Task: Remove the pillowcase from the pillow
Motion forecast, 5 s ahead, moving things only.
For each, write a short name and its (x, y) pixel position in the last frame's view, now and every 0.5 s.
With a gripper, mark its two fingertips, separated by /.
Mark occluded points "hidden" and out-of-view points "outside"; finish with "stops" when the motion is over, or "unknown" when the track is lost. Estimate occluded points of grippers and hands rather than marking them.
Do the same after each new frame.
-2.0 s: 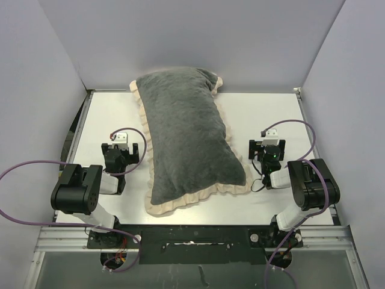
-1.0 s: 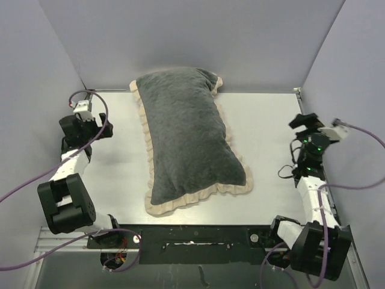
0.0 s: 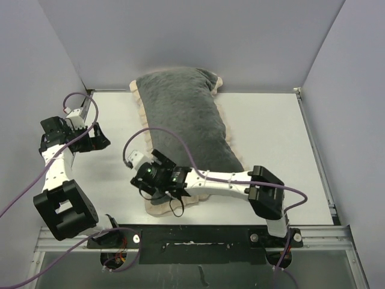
grey and white ruffled pillowcase: (188, 138) (199, 136) (222, 129) (229, 128) (218, 127) (168, 124) (167, 125) (167, 126) (167, 130) (168, 145) (176, 158)
white pillow: (188, 138) (199, 136) (222, 129) (229, 128) (218, 127) (168, 124) (167, 125) (167, 126) (167, 130) (168, 145) (176, 158)
robot's left gripper: (92, 144)/(110, 142) (103, 145)/(121, 146) (130, 127)/(146, 137) (153, 116)/(162, 125) (146, 134)/(146, 134) (103, 152)/(104, 152) (100, 150)/(101, 150) (100, 149)/(100, 150) (100, 150)/(101, 151) (87, 129)/(88, 129) (89, 120)/(90, 120)
robot's right gripper: (149, 181)/(163, 162) (184, 183)/(199, 168) (240, 163)/(263, 162) (249, 164)/(272, 165) (237, 162)/(259, 161) (210, 152)/(230, 148) (227, 163)/(246, 159) (217, 162)/(231, 157) (222, 158)/(223, 157) (244, 150)/(246, 150) (252, 125)/(254, 125)

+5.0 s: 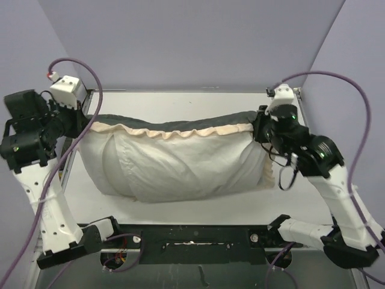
grey and white ruffled pillowcase: (176, 158) (179, 145) (182, 125) (181, 130) (178, 130) (176, 136) (172, 141) (169, 144) (165, 134) (169, 102) (160, 82)
white pillow: (176, 158) (179, 145) (182, 125) (181, 130) (178, 130) (176, 136) (172, 141) (169, 144) (165, 134) (169, 105) (162, 85)
robot's left gripper: (89, 120)/(91, 120) (107, 93)/(120, 97) (113, 121)/(130, 126) (119, 124)/(133, 126) (113, 122)/(120, 122) (96, 114)/(104, 115) (96, 111)/(105, 112) (108, 98)/(109, 99) (128, 63)/(128, 63) (170, 49)/(170, 49) (167, 63)/(167, 63)
robot's right gripper: (252, 125)/(254, 125) (239, 106)/(255, 108) (229, 102)/(251, 100) (206, 109)/(226, 102) (206, 114)/(225, 108) (202, 126)/(221, 120) (195, 137)/(214, 130) (194, 145)/(212, 137) (198, 176)/(215, 164) (187, 185)/(202, 173) (172, 156)/(188, 144)

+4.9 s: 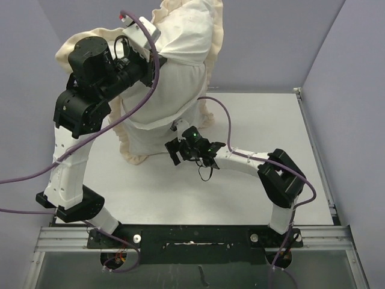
grey and white ruffled pillowcase: (160, 81) (162, 86) (162, 85) (161, 85) (156, 85) (154, 86) (160, 88) (163, 91) (167, 94) (167, 98) (168, 102)
white pillow: (161, 84) (163, 90) (164, 90) (162, 90) (157, 89) (156, 90) (161, 93) (164, 97) (168, 105) (169, 110) (167, 114)
robot's left gripper: (167, 57)/(168, 58) (164, 83)/(165, 84) (168, 81)/(169, 81) (168, 82)/(169, 82) (165, 82)/(166, 82) (158, 87)/(159, 88) (139, 77)/(139, 77) (131, 67)/(132, 68) (142, 82)/(143, 82) (151, 95)/(152, 95) (160, 100)/(160, 100)
robot's right gripper: (171, 157)/(187, 145) (183, 162)/(200, 141) (167, 125)/(185, 99) (159, 124)/(172, 97) (144, 113)/(157, 87) (143, 95)/(144, 93) (156, 99)/(158, 97) (174, 110)/(175, 109) (194, 125)/(195, 123) (190, 142)/(203, 114) (161, 146)/(162, 114)

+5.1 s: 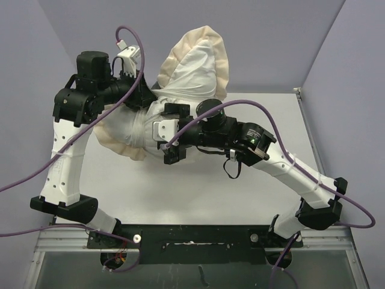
grey and white ruffled pillowcase: (168, 102) (170, 107) (172, 109) (172, 108) (169, 106) (169, 101) (176, 105) (186, 118) (183, 117) (179, 107) (177, 107)
white pillow: (167, 114) (166, 121) (165, 119) (165, 118) (168, 123) (171, 125) (173, 131) (164, 141) (158, 136) (164, 120) (163, 122)
robot's left gripper: (160, 101)/(160, 101) (161, 106)/(161, 106) (159, 107)/(160, 107) (160, 105)/(160, 105) (151, 96)/(152, 96) (142, 92)/(143, 92) (147, 89)/(148, 89) (173, 93)/(175, 94) (140, 70)/(164, 82) (115, 87)/(138, 115) (127, 111)/(142, 138)
robot's right gripper: (160, 146)/(160, 113) (155, 152)/(151, 119) (150, 142)/(150, 114) (148, 119)/(148, 118) (169, 130)/(170, 127) (192, 131)/(193, 129) (178, 150)/(179, 148) (153, 170)/(153, 167) (150, 147)/(151, 144) (146, 133)/(147, 130) (144, 135)/(145, 133)

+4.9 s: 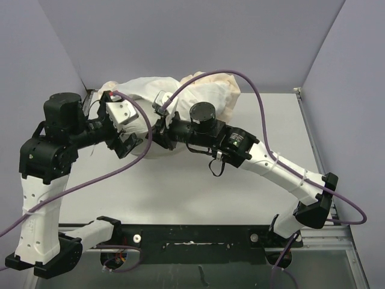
grey and white ruffled pillowcase: (179, 107) (173, 108) (165, 113) (164, 111) (163, 112) (161, 114) (154, 114) (164, 110) (182, 102) (177, 106) (160, 116)
white pillow: (164, 121) (160, 124) (156, 121) (157, 119) (157, 120) (155, 121) (151, 122) (156, 121) (164, 122) (163, 116) (156, 98)
robot's left gripper: (128, 114)/(143, 140) (130, 122)/(139, 144) (136, 133)/(137, 135) (135, 127)/(136, 130) (133, 134)/(134, 136) (131, 135)/(133, 137) (131, 135)/(132, 137) (131, 135)/(132, 137) (132, 136)/(133, 139) (130, 125)/(132, 128) (127, 74)/(130, 76)
robot's right gripper: (145, 135)/(146, 133) (138, 140)/(138, 137) (170, 115)/(185, 98) (199, 115)/(209, 107) (224, 94)/(225, 94) (215, 104)/(231, 98) (184, 106)/(195, 105) (206, 87)/(207, 87) (233, 89)/(234, 89) (216, 107)/(218, 107) (223, 103)/(238, 102)

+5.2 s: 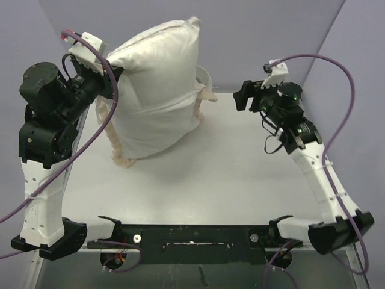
grey and white ruffled pillowcase: (153, 120) (149, 124) (150, 127) (150, 129) (151, 131) (149, 135) (143, 149) (135, 167) (137, 170) (139, 172) (141, 174)
white pillow: (153, 90) (148, 91) (149, 93) (149, 94) (148, 95) (146, 97) (141, 105) (137, 118) (141, 123) (145, 127) (148, 129)
robot's left gripper: (120, 64)/(122, 65) (120, 66)/(122, 68) (120, 75)/(123, 76) (121, 79)/(123, 80) (118, 82)/(121, 83) (114, 81)/(116, 83) (110, 73)/(113, 74) (115, 91)/(118, 93) (118, 93)/(121, 96) (121, 99)/(123, 101) (117, 90)/(119, 93)
robot's right gripper: (233, 94)/(254, 90) (156, 150)/(162, 122) (134, 145)/(134, 120) (128, 141)/(127, 132) (135, 151)/(135, 149) (140, 170)/(141, 167) (159, 149)/(167, 133) (187, 97)/(199, 89) (172, 117)/(183, 113) (184, 142)/(190, 142) (186, 145)/(199, 142)

